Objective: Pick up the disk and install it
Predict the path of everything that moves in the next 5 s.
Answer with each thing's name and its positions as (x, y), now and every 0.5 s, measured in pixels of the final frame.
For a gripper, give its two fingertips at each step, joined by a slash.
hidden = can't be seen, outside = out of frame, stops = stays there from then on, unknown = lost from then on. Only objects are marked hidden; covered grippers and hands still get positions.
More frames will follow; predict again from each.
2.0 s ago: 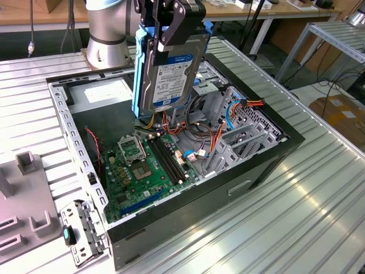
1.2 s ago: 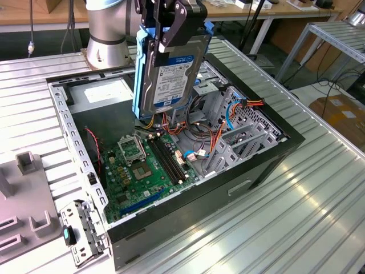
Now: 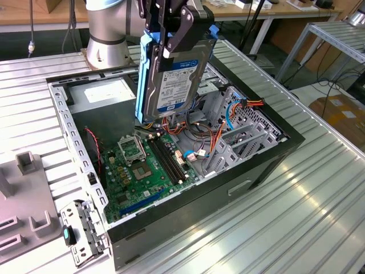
hard disk in blue caddy: (173, 78) (174, 78) (174, 79) (174, 79) (175, 79) (180, 79) (185, 79) (189, 79) stops
gripper: (156, 59)/(165, 71) (157, 61)/(167, 72) (158, 61)/(167, 73) (158, 61)/(167, 73) (158, 61)/(167, 73) (172, 59)/(181, 70) (173, 59)/(182, 70) stops

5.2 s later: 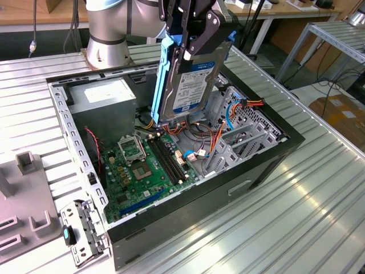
hard disk in blue caddy: (190, 80) (197, 81) (203, 82) (210, 84) (217, 85) (224, 87) (231, 90) (237, 93) (243, 95) (249, 96) (255, 96)
gripper: (174, 61)/(184, 72) (175, 61)/(184, 72) (181, 65)/(191, 76) (192, 68)/(202, 79) (204, 68)/(214, 79) (214, 68)/(224, 78) (221, 72)/(232, 82) (227, 75)/(238, 86) (233, 77)/(244, 88) (240, 78)/(251, 89) (247, 78)/(258, 89)

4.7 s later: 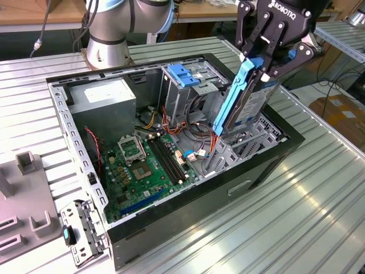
hard disk in blue caddy: (252, 96) (257, 96) (260, 97) (261, 98) (260, 100) (260, 101) (259, 102) (259, 103) (258, 105) stops
gripper: (243, 78)/(255, 89) (249, 79)/(260, 89) (253, 79)/(264, 89) (254, 81)/(265, 91) (253, 83)/(264, 93) (252, 85)/(263, 95) (252, 86)/(263, 96) (251, 87)/(262, 97) (251, 89)/(262, 99) stops

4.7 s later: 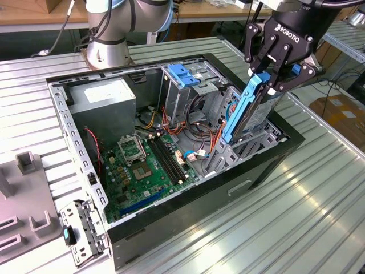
hard disk in blue caddy: (258, 106) (258, 108) (258, 109) (257, 111) (256, 113) (254, 115) (253, 117) (251, 120) (249, 124) (248, 126) (246, 128)
gripper: (252, 90)/(262, 100) (251, 92)/(262, 102) (251, 93)/(261, 103) (250, 95)/(261, 105) (249, 97)/(259, 107) (248, 99)/(258, 109) (246, 103)/(256, 113) (245, 105)/(255, 115) (243, 109)/(252, 118) (242, 111)/(251, 121) (241, 114)/(249, 123)

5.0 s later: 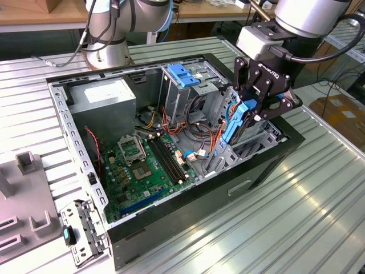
hard disk in blue caddy: (246, 128) (245, 131) (243, 134) (241, 138) (239, 141) (237, 144) (236, 148) stops
gripper: (241, 114)/(249, 123) (239, 116)/(248, 126) (238, 119)/(246, 129) (237, 120)/(246, 129) (236, 118)/(248, 130) (236, 119)/(247, 130) (239, 125)/(242, 129) (240, 128)/(241, 128) stops

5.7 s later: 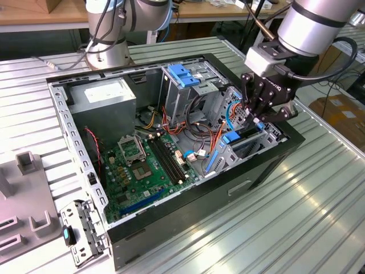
gripper: (249, 125)/(249, 125) (255, 122)/(255, 122) stops

